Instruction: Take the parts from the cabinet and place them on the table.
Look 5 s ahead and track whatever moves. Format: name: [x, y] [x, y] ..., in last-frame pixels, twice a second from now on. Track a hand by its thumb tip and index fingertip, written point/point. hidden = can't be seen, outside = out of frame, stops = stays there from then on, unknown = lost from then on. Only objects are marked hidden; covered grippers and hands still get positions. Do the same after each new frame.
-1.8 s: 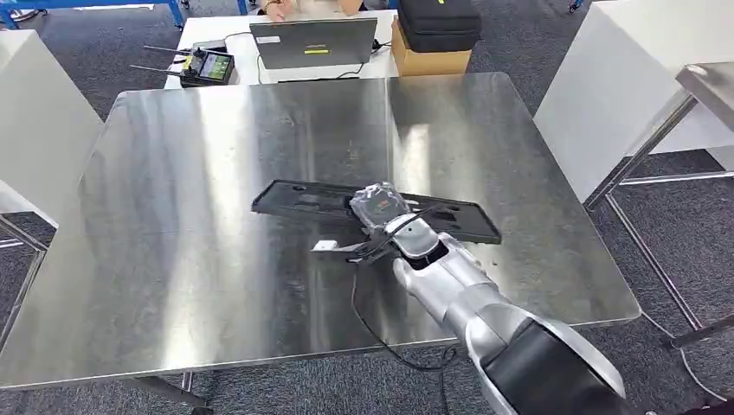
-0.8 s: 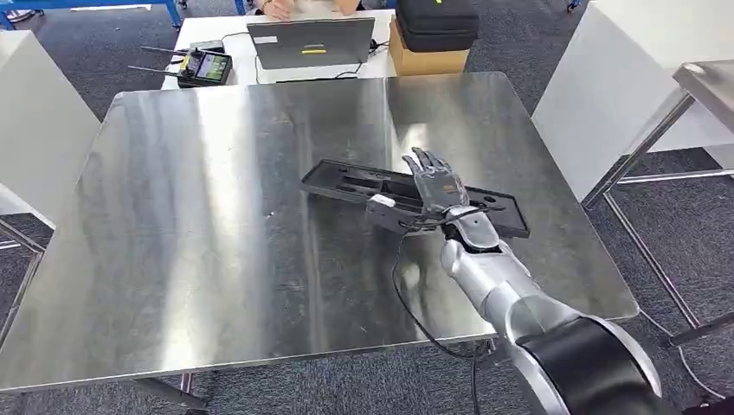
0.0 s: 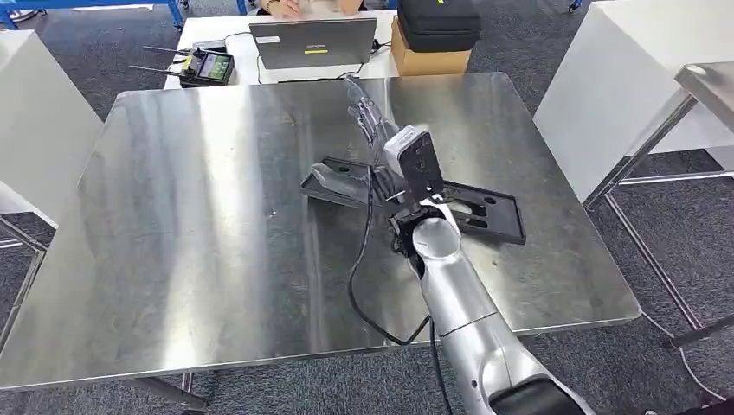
black plastic bracket: [414, 201] [414, 201] [415, 201] [414, 202] [402, 190] [412, 170] [422, 151] [422, 128] [411, 102] [417, 82] [418, 62]
five-fingered robot hand: [313, 169]/[347, 78] [474, 211]/[455, 99] [661, 319]/[597, 175] [711, 332]/[638, 188] [699, 320]/[627, 186] [694, 313]/[624, 185] [689, 307]/[622, 184] [674, 295]/[611, 182] [633, 285]/[582, 206] [541, 320]/[535, 345] outside

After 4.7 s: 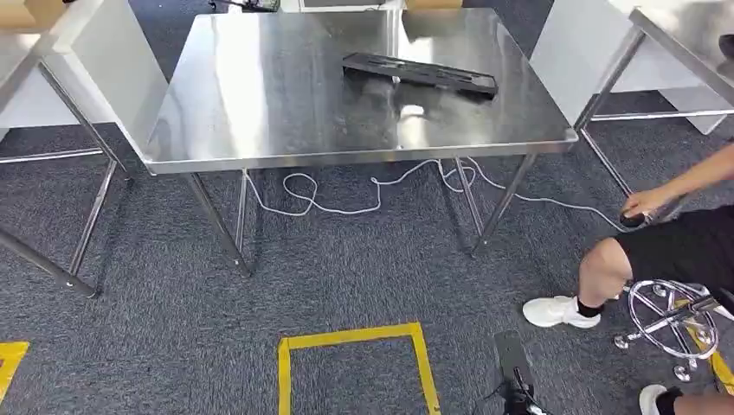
black plastic bracket: [420, 73] [417, 54] [414, 36] [388, 31] [363, 26] [311, 24] [241, 30] [163, 40] [83, 60] [22, 81] [6, 85]
left hand of person in black: [627, 216]/[623, 211] [620, 194]/[616, 190] [614, 172]/[610, 170] [590, 155]/[586, 153] [567, 139]/[562, 136] [517, 121]/[513, 119] [458, 102]/[454, 101] [399, 93]/[395, 92] [337, 91]/[334, 90] [275, 92]/[272, 92] [213, 105]/[210, 105]
right hand of person in black: outside outside outside outside [720, 242]/[727, 248] [665, 211]/[671, 216] [600, 171]/[605, 175] [537, 142]/[541, 146] [472, 122]/[475, 126] [408, 110]/[412, 113] [351, 111]/[356, 114]

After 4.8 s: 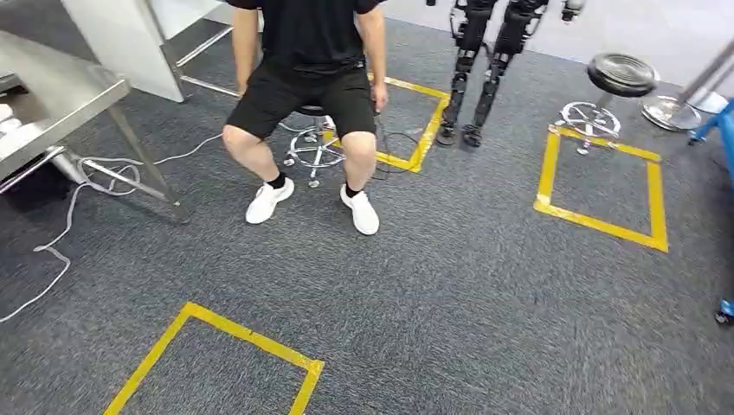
left hand of person in black: [243, 95]/[240, 95] [169, 119]/[165, 120] [94, 142]/[90, 144] outside outside outside outside outside outside outside outside
right hand of person in black: [376, 109]/[381, 111] [312, 114]/[318, 117] [248, 119]/[255, 123] [179, 140]/[187, 143] [108, 169]/[116, 171] [29, 212]/[38, 213] outside outside outside outside outside

